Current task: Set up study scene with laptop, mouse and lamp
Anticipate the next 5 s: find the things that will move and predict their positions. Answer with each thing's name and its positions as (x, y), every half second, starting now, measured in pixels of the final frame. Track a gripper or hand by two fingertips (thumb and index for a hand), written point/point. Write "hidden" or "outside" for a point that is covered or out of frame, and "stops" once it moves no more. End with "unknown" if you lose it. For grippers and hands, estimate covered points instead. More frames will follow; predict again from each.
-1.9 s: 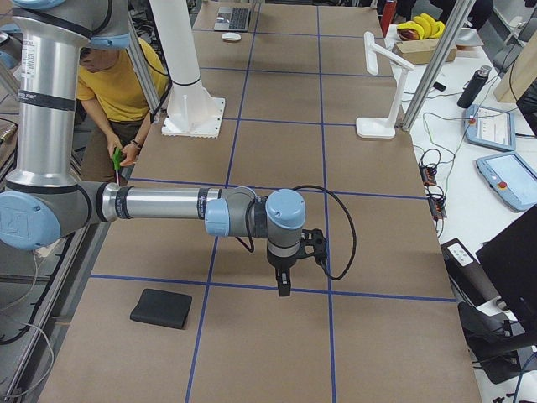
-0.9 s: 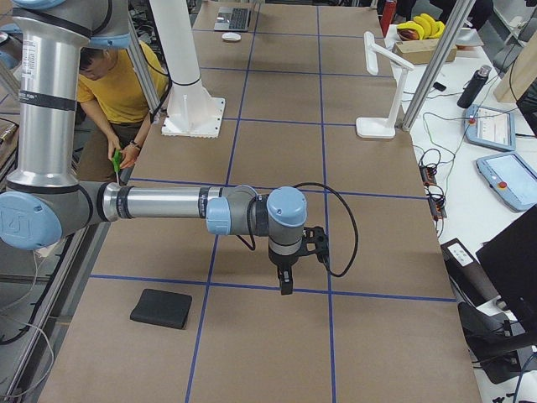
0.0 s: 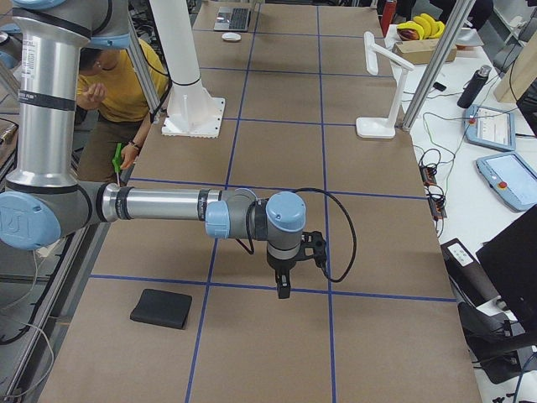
grey laptop: (237, 16) (237, 16) (237, 16) (237, 16) (237, 16) (237, 16) (238, 16) (239, 16) (240, 15) (254, 15) (276, 15)
green-handled reacher tool: (118, 176) (118, 177) (118, 178) (117, 179) (117, 181) (114, 181) (104, 187) (76, 206) (48, 224) (39, 232) (41, 233)
hand on the left: (95, 86)/(103, 86) (104, 110)/(106, 113) (113, 133)/(109, 141) (120, 152)/(111, 161) (122, 155)/(113, 162) (121, 155)/(113, 160) (117, 156)/(109, 161) (104, 163)/(97, 166) (92, 169)/(85, 171) (87, 171)/(81, 173) (87, 171)/(81, 173)
hand on the right: (122, 156)/(121, 169) (122, 156)/(121, 168) (122, 156)/(121, 167) (122, 156)/(121, 167) (122, 157)/(120, 169) (121, 155)/(118, 167) (120, 154)/(117, 165) (118, 153)/(115, 162) (116, 153)/(114, 160) (117, 153)/(116, 159) (119, 153)/(120, 159)

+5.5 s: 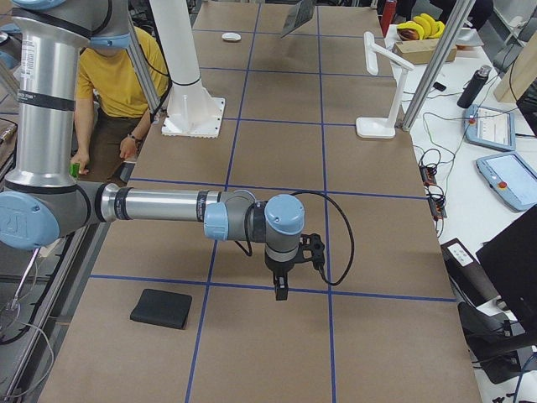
grey laptop: (300, 14) (308, 30) (308, 49) (307, 69) (311, 82) (314, 88) (316, 90) stops
robot's left gripper: outside outside (328, 5)/(328, 5) (326, 29)/(327, 29) (334, 51)/(335, 51) (339, 63)/(340, 63) (342, 67)/(342, 67) (342, 69)/(345, 69) (337, 55)/(356, 55) (330, 25)/(348, 24) (324, 8)/(336, 7)
robot's right gripper: (277, 266)/(280, 295) (276, 267)/(279, 296) (276, 267)/(279, 297) (276, 267)/(279, 297) (276, 268)/(279, 297) (276, 267)/(279, 297) (276, 268)/(279, 297) (276, 268)/(279, 297) (277, 267)/(280, 297) (276, 268)/(279, 298) (269, 280)/(269, 311)

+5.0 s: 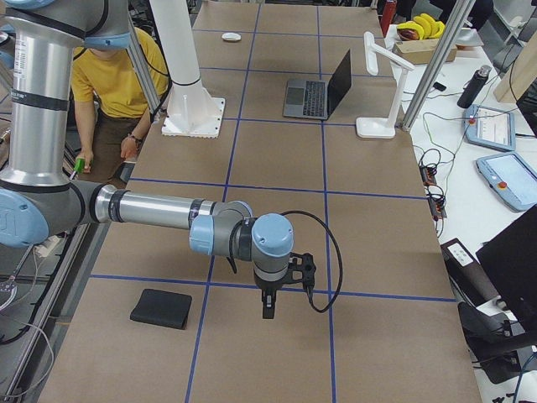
green-handled reacher tool: (40, 232) (58, 230) (75, 229) (90, 225) (100, 213) (109, 203) (111, 199) (112, 196) stops
hand on the left: (91, 167)/(86, 171) (100, 165)/(95, 169) (109, 163)/(104, 167) (116, 162)/(110, 166) (117, 163)/(112, 167) stops
robot's left gripper: (324, 8)/(336, 7) (317, 3)/(322, 6) (308, 1)/(307, 8) outside/(298, 5) outside/(294, 4) outside/(290, 3) stops
robot's right gripper: (269, 280)/(269, 312) (239, 314)/(228, 348) (223, 312)/(205, 344) (221, 294)/(189, 311) (210, 295)/(177, 294) (196, 299)/(169, 295) (186, 312)/(162, 306) (194, 319)/(172, 314) (191, 323)/(170, 319) (184, 324)/(164, 320) (182, 323)/(163, 320)

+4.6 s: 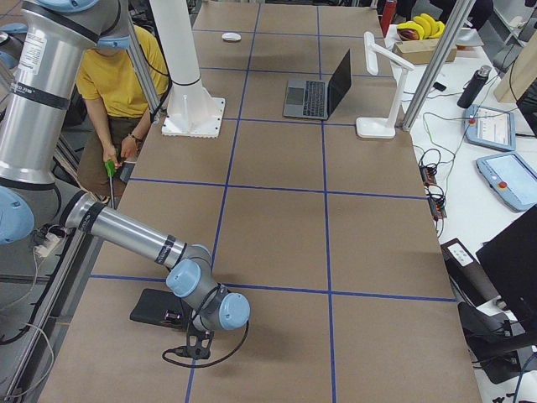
black mouse pad: (161, 308) (161, 308) (160, 307) (160, 307) (162, 306) (175, 297) (188, 289) (217, 269) (260, 235) (288, 203) (290, 175)
robot's right gripper: (183, 324)/(164, 320) (183, 323)/(164, 319) (183, 323)/(165, 319) (180, 324)/(162, 320) (177, 324)/(162, 321) (178, 316)/(177, 316) (197, 298)/(197, 298) (235, 271)/(235, 271) (273, 234)/(273, 234) (297, 188)/(297, 188) (305, 141)/(305, 141)

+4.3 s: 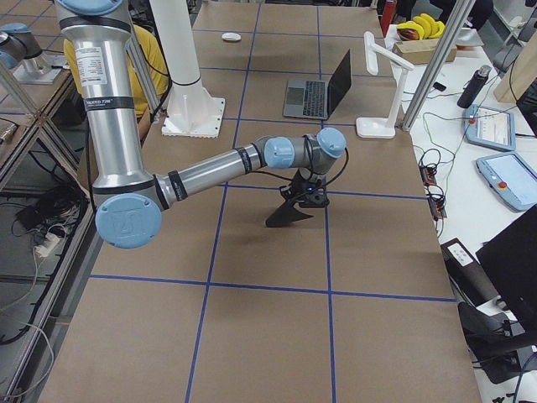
black mouse pad: (288, 213) (290, 185) (292, 156) (295, 137) (304, 139) (310, 141) stops
robot's right gripper: (290, 206)/(290, 206) (306, 155)/(306, 155) (295, 123)/(295, 123) (291, 121)/(291, 121) (307, 127)/(307, 127) (321, 126)/(321, 126) (325, 126)/(325, 126) (328, 124)/(322, 125) (334, 116)/(317, 123) (328, 126)/(312, 137) (324, 150)/(315, 165)

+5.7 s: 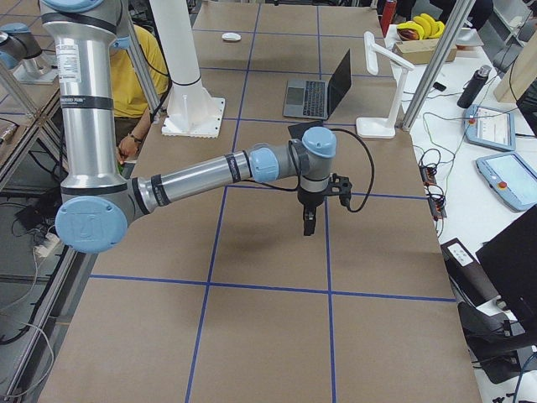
white computer mouse: (232, 37) (232, 37) (232, 37) (232, 37) (232, 37) (232, 37) (232, 37) (231, 36) (230, 34) (233, 37) (243, 49)
hand on the left: outside outside (120, 158)/(112, 163) (120, 166)/(112, 171) (119, 168)/(112, 173) (119, 166)/(112, 172) (119, 165)/(112, 170) (120, 164)/(113, 170) (123, 164)/(115, 170) (125, 164)/(118, 170) (129, 163)/(121, 170)
robot's left gripper: (280, 4)/(276, 8) (262, 19)/(258, 25) (247, 28)/(242, 35) (238, 29)/(234, 37) (235, 32)/(230, 39) (232, 35)/(228, 42) (231, 37)/(227, 42) (230, 35)/(227, 39) (227, 33)/(225, 37) (230, 37)/(228, 41) (239, 49)/(238, 54)
robot's right gripper: (307, 212)/(307, 235) (287, 237)/(289, 263) (277, 244)/(278, 272) (276, 244)/(277, 272) (277, 244)/(277, 272) (277, 244)/(277, 272) (277, 245)/(277, 272) (277, 244)/(278, 272) (277, 245)/(278, 273) (270, 252)/(272, 281) (261, 261)/(263, 290)

